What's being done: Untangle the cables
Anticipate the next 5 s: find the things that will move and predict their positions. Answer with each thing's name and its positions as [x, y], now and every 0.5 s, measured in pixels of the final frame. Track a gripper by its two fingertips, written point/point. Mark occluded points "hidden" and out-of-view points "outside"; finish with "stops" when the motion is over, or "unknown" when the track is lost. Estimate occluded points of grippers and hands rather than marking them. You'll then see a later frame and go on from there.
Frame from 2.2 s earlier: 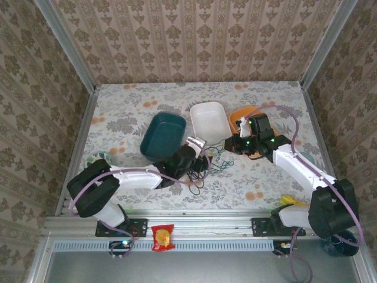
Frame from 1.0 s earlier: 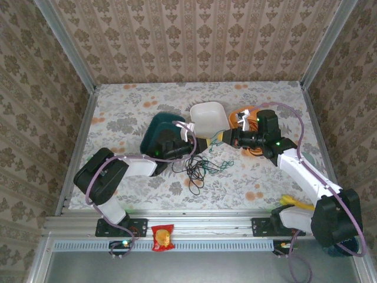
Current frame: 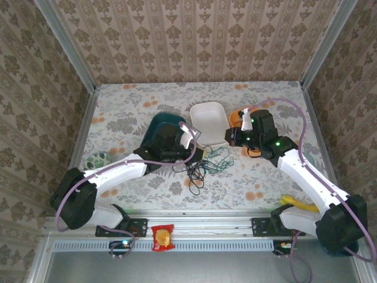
green cable: [217, 154] [213, 151] [215, 144] [219, 133] [215, 126] [215, 131] stops
green cable: [222, 166] [222, 166] [222, 166] [222, 166] [222, 166] [222, 166] [222, 165] [221, 165] [219, 160] [216, 153] [214, 145]
robot's left gripper: [205, 152]/[205, 152] [202, 149]/[202, 150] [201, 150]/[202, 150] [193, 152]/[203, 158] [188, 151]/[201, 156] [189, 152]/[202, 158] [197, 155]/[209, 163] [199, 160]/[206, 165] [199, 160]/[206, 166] [200, 146]/[210, 154] [204, 145]/[211, 151]
robot's right gripper: [225, 134]/[225, 134] [221, 148]/[229, 149] [221, 148]/[221, 148] [232, 136]/[232, 137] [222, 125]/[223, 126] [223, 124]/[232, 128] [227, 168]/[235, 168] [223, 168]/[229, 167] [223, 164]/[223, 164] [220, 148]/[220, 148] [213, 140]/[213, 140]

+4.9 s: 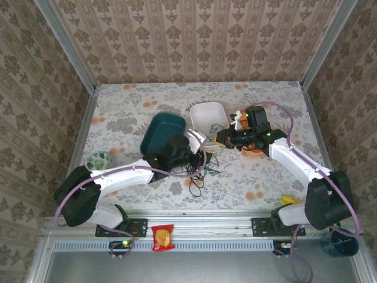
green cable: [214, 146] [213, 144] [213, 143] [217, 141] [220, 140] [222, 141] [222, 141] [217, 141] [205, 136] [205, 131] [204, 126]
robot's left gripper: [203, 145]/[211, 152] [206, 144]/[211, 149] [208, 145]/[208, 145] [208, 146]/[208, 146] [206, 138]/[212, 143] [213, 135]/[219, 141] [217, 139]/[217, 139] [207, 147]/[207, 147] [198, 132]/[199, 132] [198, 121]/[207, 124] [192, 129]/[205, 134]
robot's right gripper: [213, 140]/[214, 141] [211, 141]/[211, 141] [212, 141]/[212, 142] [222, 134]/[222, 135] [221, 134]/[222, 134] [220, 137]/[221, 137] [222, 136]/[222, 136] [234, 131]/[234, 131] [235, 123]/[240, 130] [235, 130]/[241, 135] [213, 167]/[222, 166]

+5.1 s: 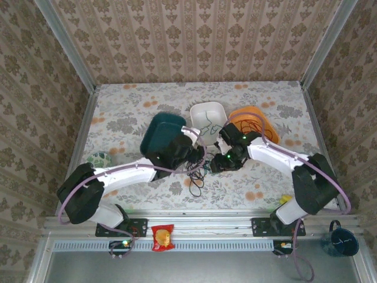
green cable: [210, 169] [215, 164] [219, 158] [224, 153] [220, 157] [217, 158] [215, 155] [214, 154] [212, 153] [211, 153] [208, 150]
black cable: [197, 165] [202, 164] [207, 163] [212, 162] [208, 166] [206, 167] stops
black cable: [197, 176] [205, 173] [213, 171] [221, 169] [220, 170] [220, 171] [220, 171] stops
robot's left gripper: [190, 139]/[202, 145] [187, 154]/[197, 159] [191, 156]/[198, 160] [195, 162]/[195, 162] [204, 153]/[210, 159] [208, 151]/[210, 154] [212, 157]/[213, 158] [198, 136]/[206, 144] [203, 144]/[206, 149] [208, 149]/[208, 149] [209, 148]/[209, 148]
robot's right gripper: [214, 171]/[223, 170] [214, 174]/[222, 173] [223, 169]/[223, 169] [238, 152]/[238, 152] [228, 159]/[228, 159] [223, 160]/[223, 160] [222, 158]/[223, 158] [221, 157]/[221, 157] [217, 153]/[217, 153] [216, 153]/[220, 156] [205, 164]/[214, 164]

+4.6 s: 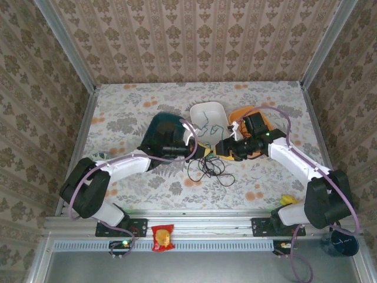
green cable: [210, 153] [208, 149] [204, 142] [197, 136] [176, 132] [158, 128] [156, 119] [169, 121] [194, 131] [198, 134] [200, 134]
black cable: [204, 165] [204, 165] [204, 160] [203, 156] [197, 154] [192, 152] [188, 149] [186, 149] [186, 153] stops
robot's left gripper: [209, 150]/[209, 150] [210, 147]/[210, 147] [209, 145]/[209, 145] [193, 135]/[193, 135] [175, 139]/[175, 139] [149, 128]/[149, 128] [125, 107]/[125, 107] [178, 128]/[178, 128] [191, 132]/[191, 132] [192, 134]/[192, 134] [189, 137]/[189, 137]
robot's right gripper: [214, 154]/[221, 157] [205, 165]/[213, 165] [206, 162]/[207, 162] [224, 163]/[224, 163] [238, 170]/[239, 170] [244, 170]/[244, 171] [245, 170]/[245, 170] [223, 147]/[230, 148] [202, 141]/[206, 140] [201, 135]/[202, 135] [215, 128]/[215, 128]

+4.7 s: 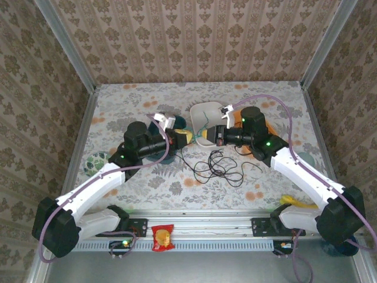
green cable: [197, 135] [201, 133] [205, 130] [208, 128] [210, 128] stops
black cable: [186, 153] [186, 153] [186, 153] [186, 153] [186, 153] [185, 153] [180, 131] [175, 108] [170, 93] [162, 108] [166, 129]
robot's left gripper: [191, 134]/[191, 134] [188, 137]/[189, 138] [160, 134]/[173, 135] [157, 146]/[172, 146] [137, 148]/[152, 143] [131, 151]/[146, 145] [137, 150]/[151, 144] [135, 161]/[149, 154] stops
robot's right gripper: [204, 133]/[204, 133] [219, 127]/[219, 127] [223, 121]/[223, 121] [216, 121]/[225, 123] [182, 164]/[189, 160] [178, 160]/[182, 158] [188, 136]/[189, 136] [185, 50]/[186, 50] outside [153, 23]/[154, 23] [155, 97]/[155, 97]

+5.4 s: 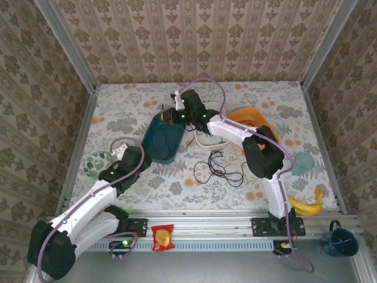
green cable: [217, 131] [217, 131] [218, 131] [219, 130] hidden [224, 116] [224, 116] [224, 116] [224, 116] hidden hidden
green cable: [203, 126] hidden hidden hidden [209, 110] stops
green cable: hidden hidden hidden [213, 126] hidden [217, 112] [217, 112] [217, 112] [217, 112] hidden hidden
black cable: [169, 134] [166, 136] [166, 136] [166, 136] [166, 136] [166, 135] [164, 133] [161, 135] stops
white plastic bin: [210, 124] [210, 124] [210, 124] [212, 118] [215, 109] stops
orange plastic bin: [253, 131] [253, 131] [253, 131] [256, 130] [260, 128] stops
robot's left gripper: [130, 165]/[144, 156] [131, 164]/[144, 155] [128, 160]/[141, 151] [125, 158]/[138, 149] [130, 158]/[143, 149] [131, 157]/[143, 148] [129, 155]/[140, 145] [127, 150]/[135, 139] [133, 141]/[139, 133] [135, 141]/[141, 133] [139, 138]/[140, 138]
robot's right gripper: [162, 117]/[163, 117] [166, 125]/[175, 124] [182, 139]/[190, 138] [190, 144]/[199, 143] [196, 134]/[204, 133] [196, 137]/[198, 136] [195, 124]/[195, 124] [171, 134]/[171, 134] [171, 134]/[179, 131] [182, 127]/[190, 125] [195, 129]/[203, 128]

